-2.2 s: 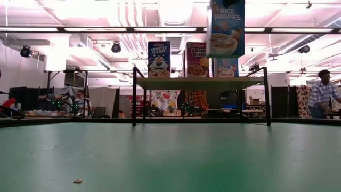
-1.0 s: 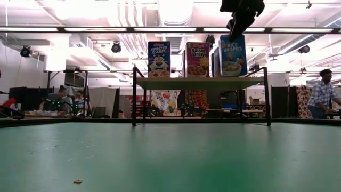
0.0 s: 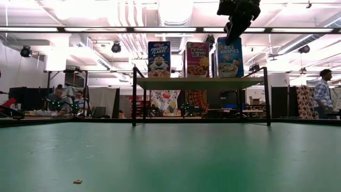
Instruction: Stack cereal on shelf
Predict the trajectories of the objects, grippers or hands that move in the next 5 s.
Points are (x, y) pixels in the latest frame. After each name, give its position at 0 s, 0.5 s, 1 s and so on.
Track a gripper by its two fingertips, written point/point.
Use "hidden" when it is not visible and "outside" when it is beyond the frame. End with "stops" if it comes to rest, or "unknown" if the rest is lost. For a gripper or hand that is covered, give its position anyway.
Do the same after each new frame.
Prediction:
robot's right gripper: (227, 45)/(225, 47) (228, 46)/(226, 49) (225, 34)/(223, 37) (216, 33)/(216, 34) (214, 38)/(214, 38) (216, 40)/(216, 40) (218, 41)/(218, 41) (219, 29)/(219, 30) (244, 35)/(244, 35) (235, 17)/(235, 17) (245, 5)/(245, 5)

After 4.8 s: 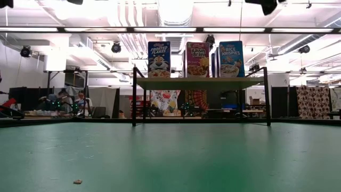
robot's left gripper: outside (90, 2)/(89, 0) (88, 13)/(87, 12) (86, 17)/(85, 16) (84, 21)/(83, 20) (84, 23)/(83, 22) stops
robot's right gripper: outside (244, 14)/(244, 14) (244, 19)/(244, 19) (260, 15)/(260, 15) (272, 15)/(272, 15) (276, 16)/(276, 16) (272, 30)/(271, 30) stops

